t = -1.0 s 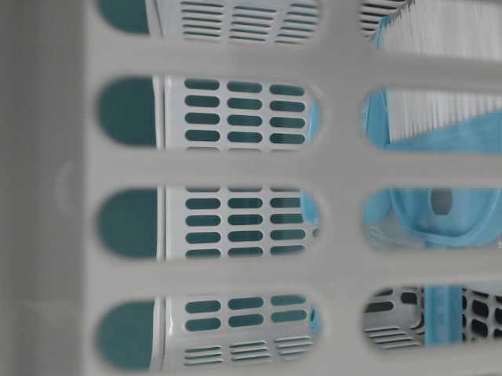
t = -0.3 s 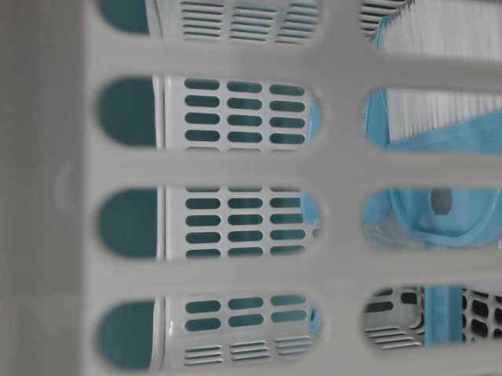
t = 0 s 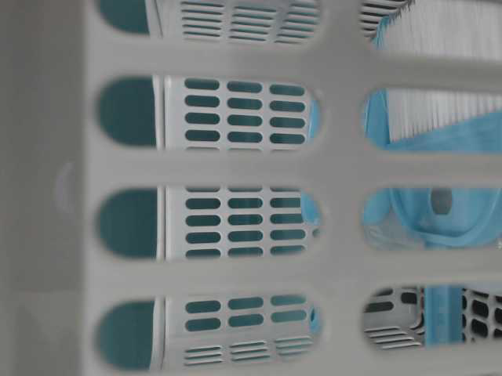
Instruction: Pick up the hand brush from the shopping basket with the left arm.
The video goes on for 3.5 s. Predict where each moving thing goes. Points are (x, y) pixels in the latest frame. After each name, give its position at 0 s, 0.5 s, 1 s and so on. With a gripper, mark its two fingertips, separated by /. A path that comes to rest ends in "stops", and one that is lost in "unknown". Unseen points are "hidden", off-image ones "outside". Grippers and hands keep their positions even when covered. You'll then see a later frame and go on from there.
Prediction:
blue hand brush: (446, 147) (446, 147) (446, 147) (446, 147) (444, 147) (439, 145) (204, 144) hidden
black robot gripper: outside (182, 315)/(187, 296) (368, 315)/(345, 295) (500, 333)/(484, 324) (500, 338)/(500, 323) (500, 334)/(500, 325) (314, 330)/(313, 307) outside

